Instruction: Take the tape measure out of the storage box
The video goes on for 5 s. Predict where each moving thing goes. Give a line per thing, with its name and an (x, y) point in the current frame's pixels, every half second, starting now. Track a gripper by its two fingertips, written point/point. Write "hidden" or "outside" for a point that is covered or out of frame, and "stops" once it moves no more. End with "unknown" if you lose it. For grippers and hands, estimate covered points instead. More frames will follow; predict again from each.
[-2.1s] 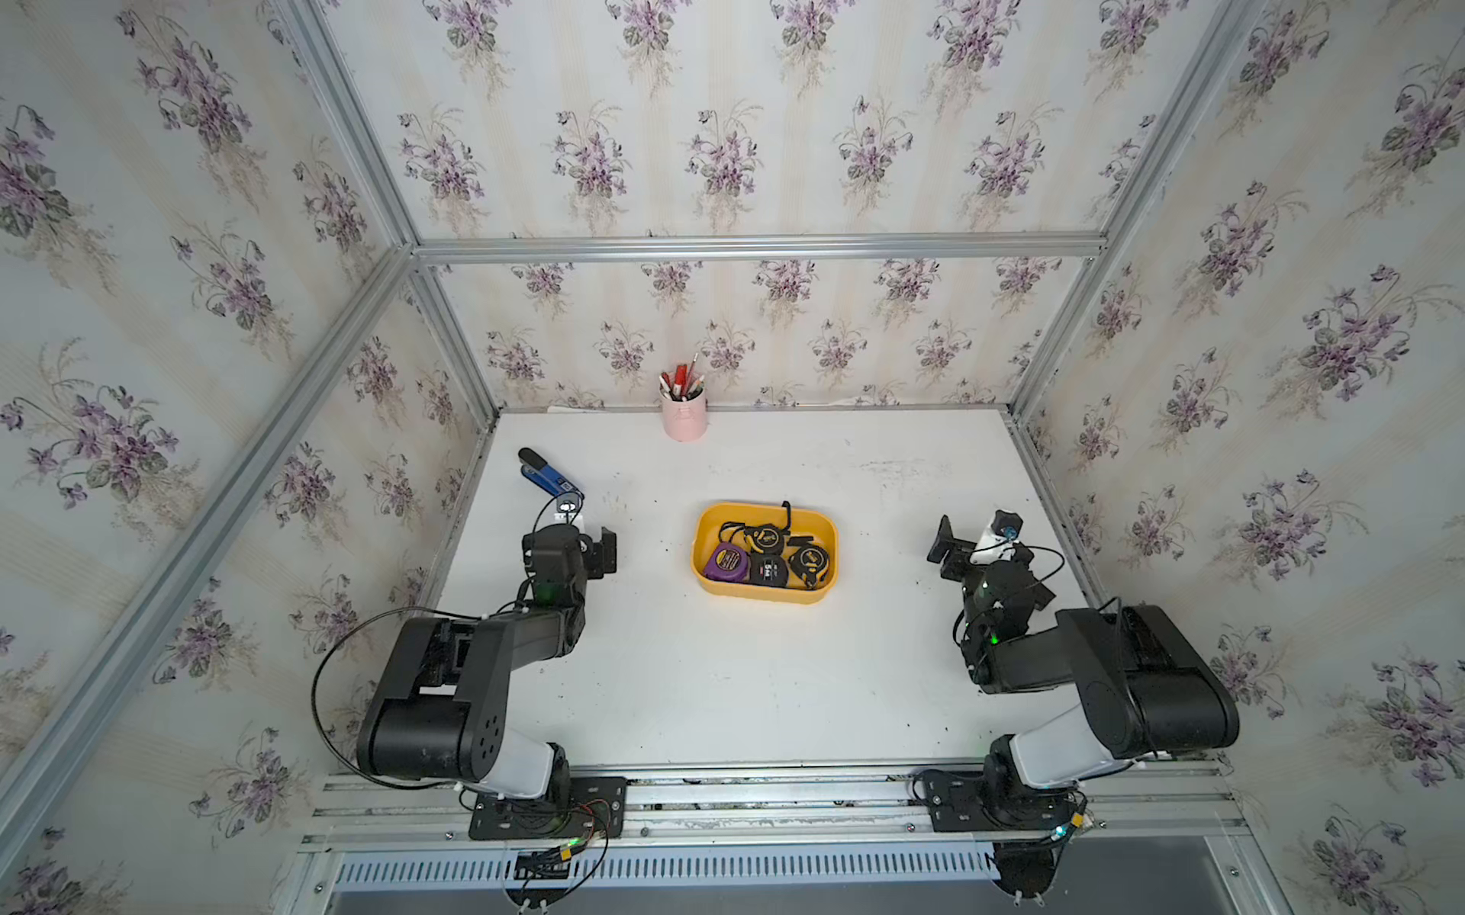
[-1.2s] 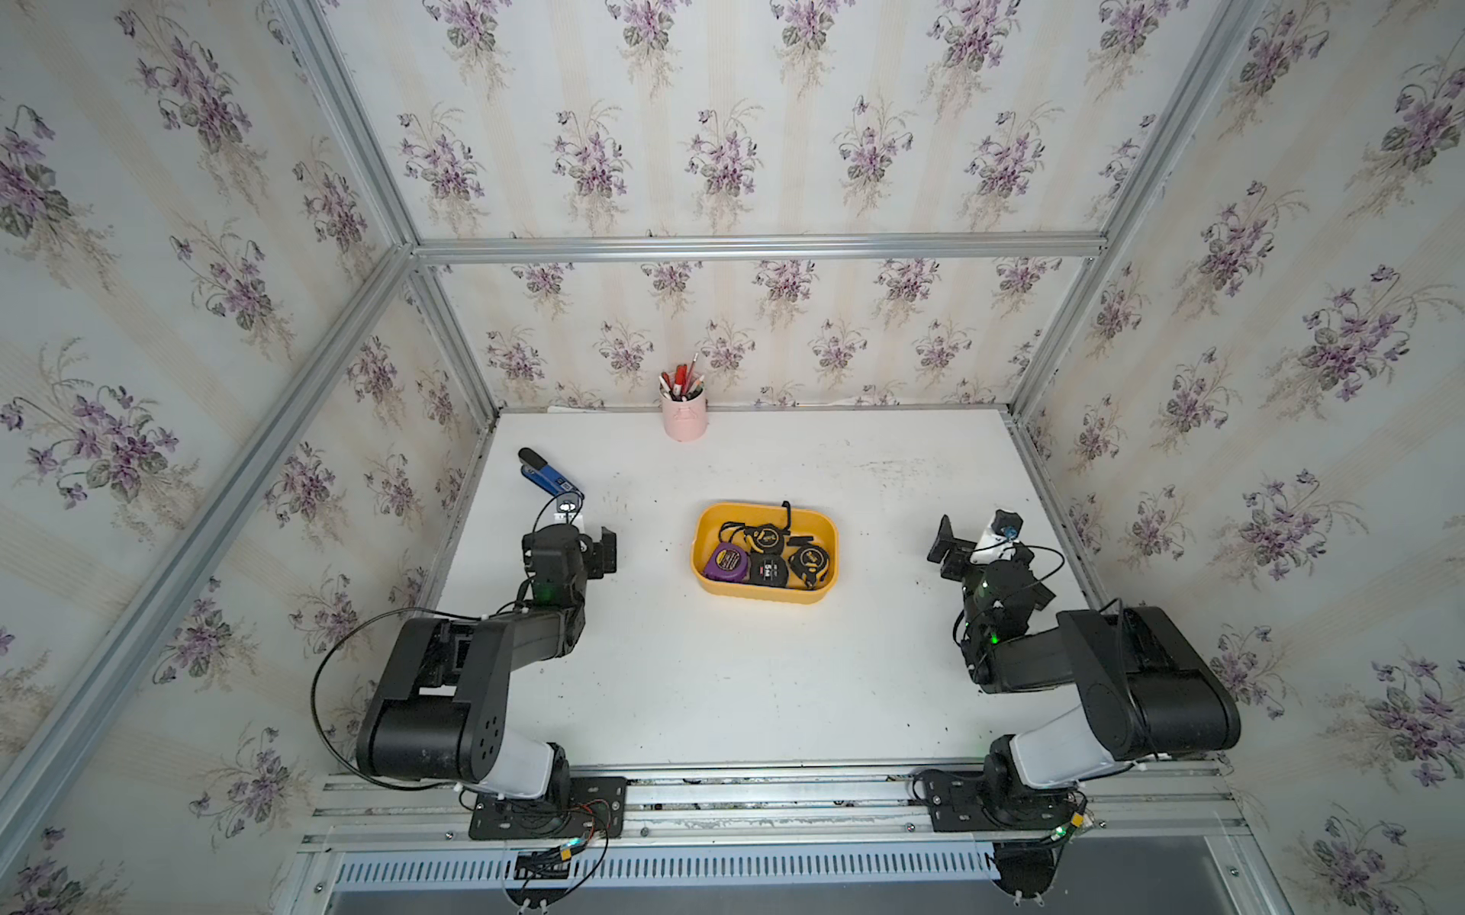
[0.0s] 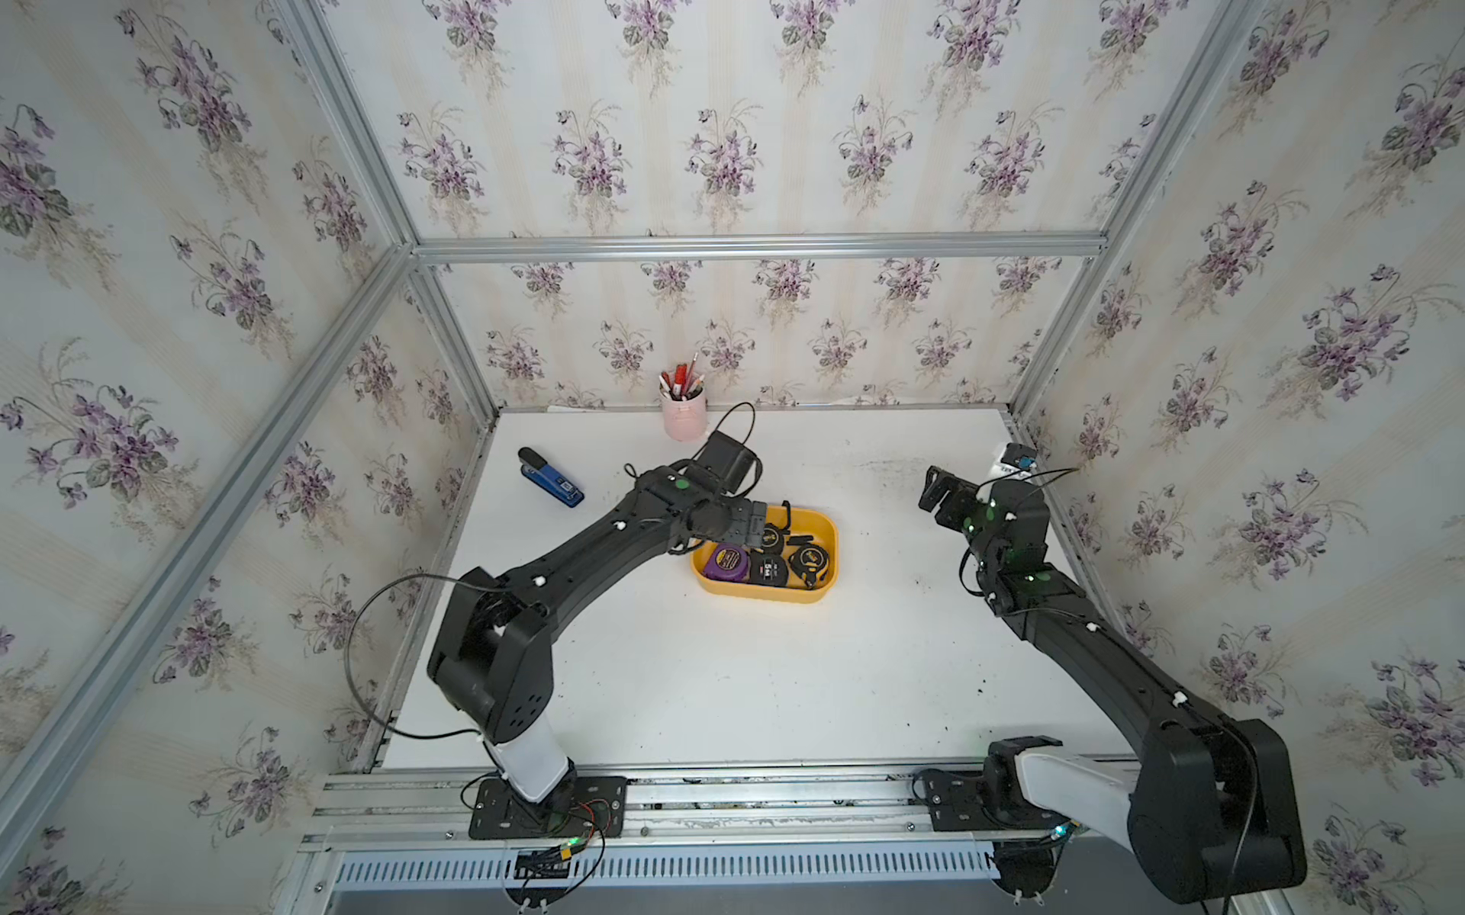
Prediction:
black and yellow tape measure: (767, 540) (767, 540) (767, 540) (767, 540) (767, 540) (767, 537) (767, 535) (765, 520) (764, 502) (778, 507) (796, 518)
robot's left gripper: (698, 519)/(755, 527) (749, 532)/(802, 547) (739, 523)/(789, 536) (745, 526)/(793, 543) (749, 524)/(788, 552) (750, 525)/(785, 554) (751, 528)/(779, 547) (742, 511)/(777, 527) (739, 508)/(780, 506) (762, 514)/(798, 491) (779, 527)/(815, 502)
robot's right gripper: (932, 470)/(984, 490) (919, 497)/(972, 514) (913, 502)/(963, 516) (910, 506)/(960, 520) (909, 507)/(959, 520) (907, 510)/(957, 522) (907, 510)/(956, 523) (902, 510)/(951, 522) (861, 525)/(898, 529) (815, 539)/(843, 540) (786, 521)/(814, 522)

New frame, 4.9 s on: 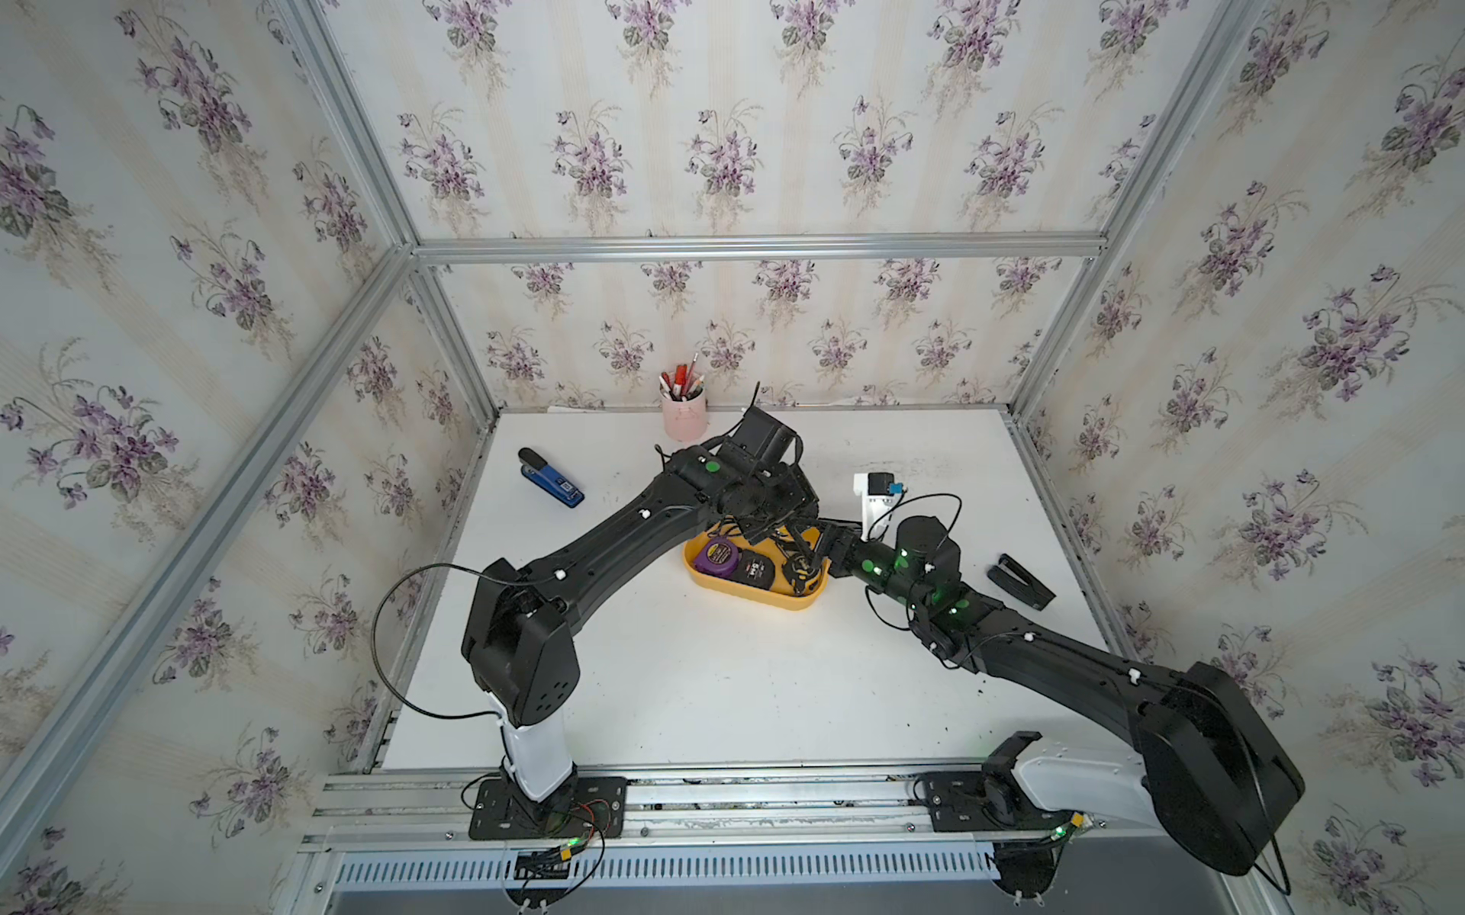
black and yellow tape measure: (794, 517) (807, 521) (818, 536) (827, 618) (835, 691) (834, 689) (842, 690) (852, 689) stops
robot's left gripper: (778, 525)/(814, 500) (787, 529)/(824, 504) (775, 523)/(823, 491) (721, 500)/(777, 482) (730, 521)/(785, 523) (731, 537)/(786, 547) (727, 547)/(782, 558) (727, 548)/(781, 561) (735, 562)/(783, 586) stops
robot's right gripper: (787, 523)/(815, 523) (790, 515)/(803, 516) (804, 517)/(817, 518) (814, 617)/(831, 620) (826, 704)/(844, 709) (821, 700)/(838, 705) (824, 688)/(859, 695) (843, 668)/(893, 675) (863, 624)/(916, 634) stops

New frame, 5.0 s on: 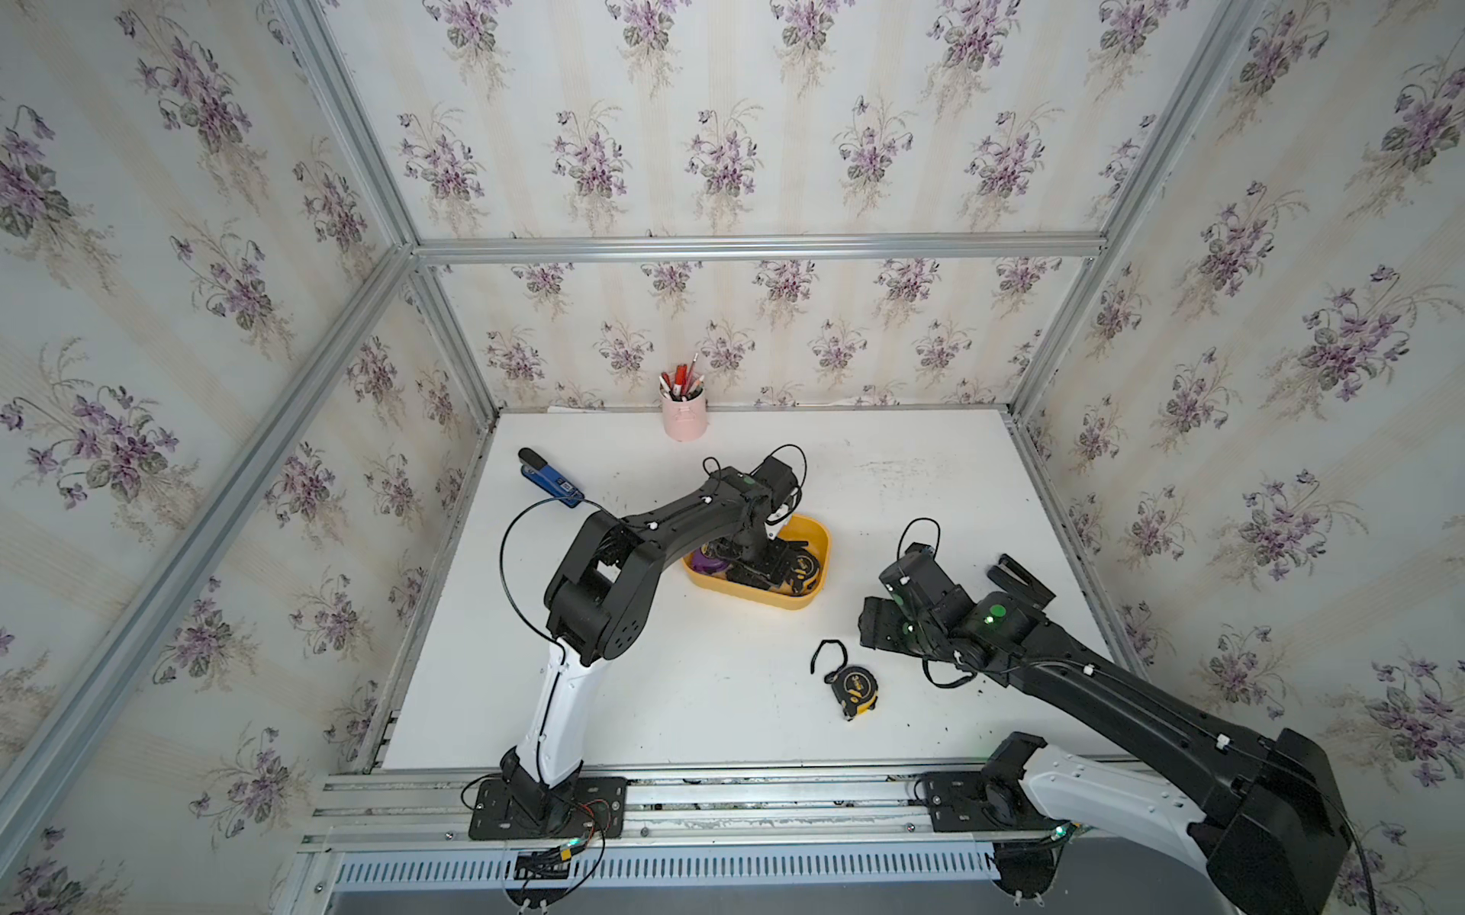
black tape measure: (748, 570) (751, 556) (760, 533) (786, 516) (809, 517) (820, 515) (822, 550) (790, 666) (776, 675) (771, 679) (782, 681)
robot's left gripper: (741, 564)/(781, 584) (747, 548)/(778, 562) (753, 512)/(791, 511) (781, 513)/(813, 491) (797, 517)/(827, 493) (796, 518)/(827, 492) (767, 502)/(819, 474) (682, 459)/(744, 448) (679, 476)/(740, 469) stops
robot's right gripper: (861, 621)/(914, 631) (860, 618)/(912, 628) (834, 568)/(880, 576) (797, 528)/(830, 531) (788, 518)/(816, 520) (791, 516)/(807, 516) (811, 553)/(829, 555) (787, 679)/(804, 675) (771, 695)/(789, 689) (768, 699)/(784, 692) (777, 699)/(807, 690)

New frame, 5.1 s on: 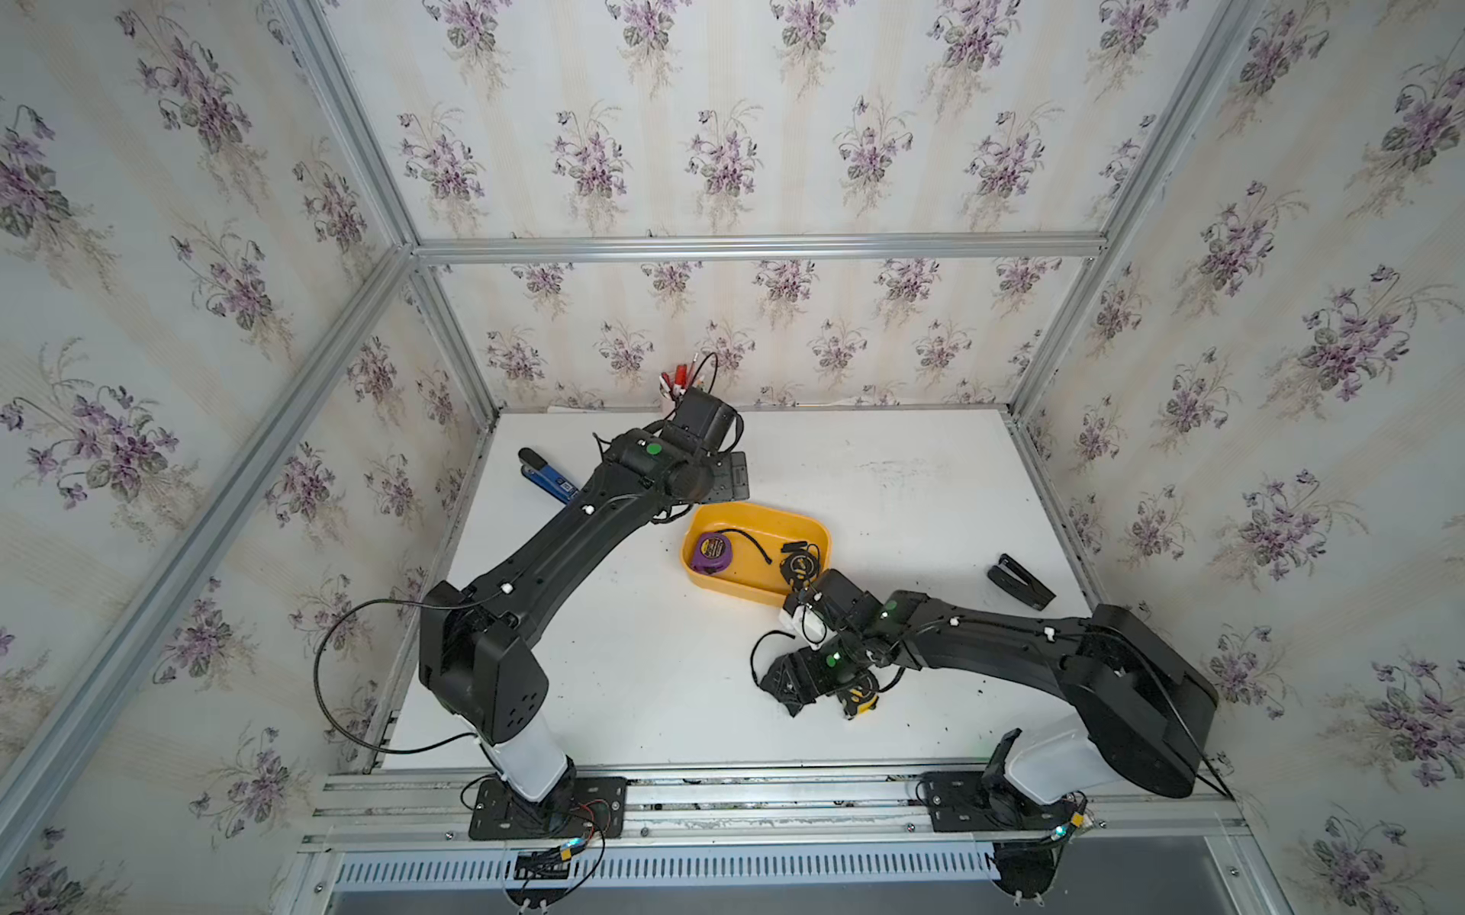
robot's left gripper: (677, 487)/(737, 480) (677, 490)/(737, 484) (699, 511)/(754, 517) (718, 529)/(770, 544) (716, 527)/(762, 551) (705, 525)/(743, 559) (709, 538)/(740, 578) (705, 535)/(735, 575) (706, 539)/(737, 578) (723, 532)/(757, 571) (705, 536)/(741, 572)
robot's right gripper: (779, 698)/(810, 687) (774, 664)/(809, 651) (802, 608)/(844, 596) (817, 601)/(862, 595) stops

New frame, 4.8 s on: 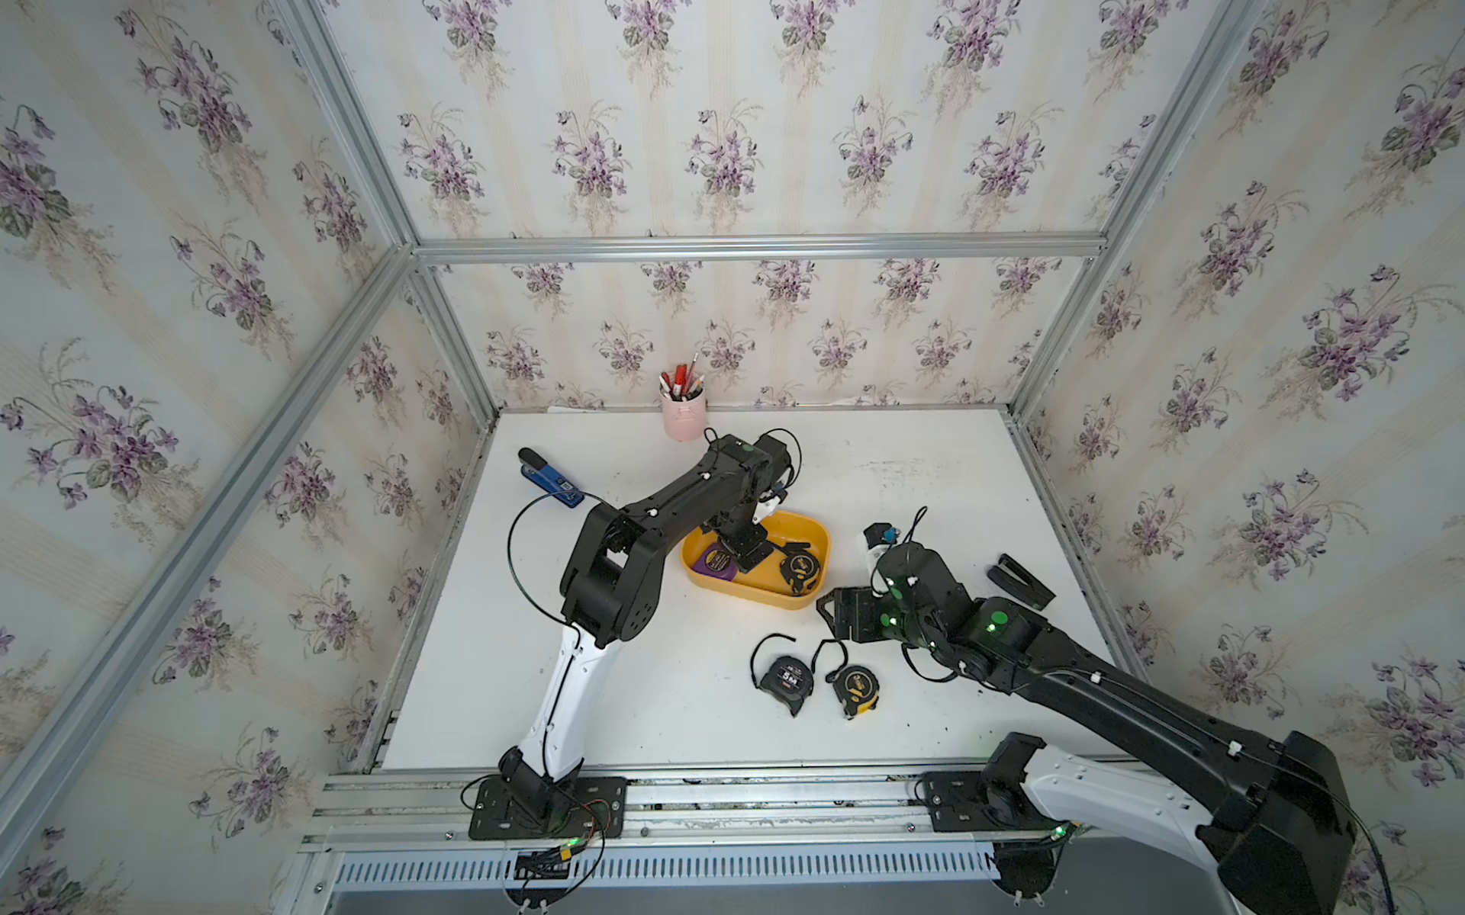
purple tape measure: (717, 558) (717, 558) (717, 557) (718, 544) (731, 498) (782, 507) (805, 512) (814, 522) (808, 540) (826, 546) (872, 610)
robot's left gripper: (709, 532)/(744, 570) (704, 547)/(741, 582) (705, 557)/(743, 590) (706, 553)/(731, 575) (721, 480)/(755, 497) (769, 516)/(806, 505) (796, 512)/(832, 495) (800, 521)/(836, 504) (801, 536)/(837, 519) (802, 537)/(856, 515) (776, 506)/(833, 495)
robot's right gripper: (819, 604)/(861, 601) (820, 603)/(863, 600) (821, 602)/(864, 599) (822, 602)/(864, 598) (820, 597)/(862, 594) (791, 554)/(825, 549) (791, 548)/(824, 542) (798, 541)/(834, 536) (801, 526)/(825, 524) (811, 537)/(826, 536) (861, 604)/(880, 609)

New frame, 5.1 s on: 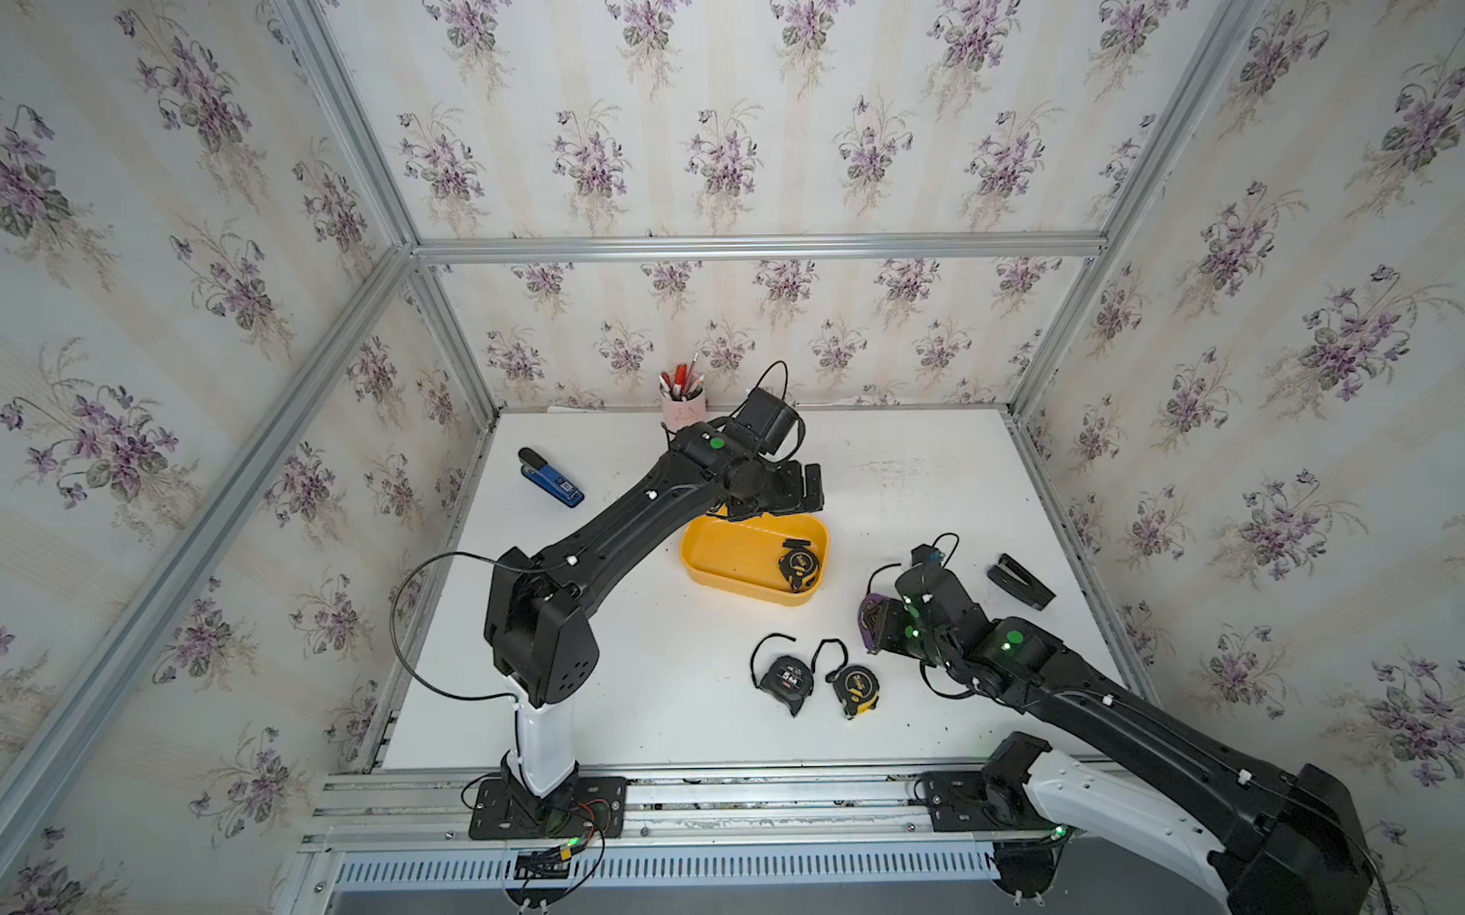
purple tape measure: (879, 620) (890, 631) (870, 645) stops
black and yellow tape measure: (799, 565) (799, 565) (799, 565) (799, 565) (797, 565) (778, 563) (772, 561) (771, 560) (769, 560) (766, 550) (765, 531)
robot's left gripper: (765, 509)/(823, 502) (737, 532)/(792, 541) (747, 543)/(799, 556) (760, 547)/(810, 562) (766, 559)/(815, 576) (747, 549)/(795, 570) (756, 548)/(804, 567) (753, 547)/(801, 565) (753, 553)/(791, 566) (758, 555)/(784, 563) (754, 523)/(788, 531)
robot's right gripper: (867, 615)/(886, 621) (880, 624)/(897, 633) (859, 641)/(874, 650) (864, 639)/(902, 661) (881, 620)/(922, 643) (876, 613)/(918, 635) (873, 612)/(913, 634) (867, 609)/(907, 630) (866, 608)/(905, 629) (867, 602)/(906, 622) (868, 588)/(906, 607)

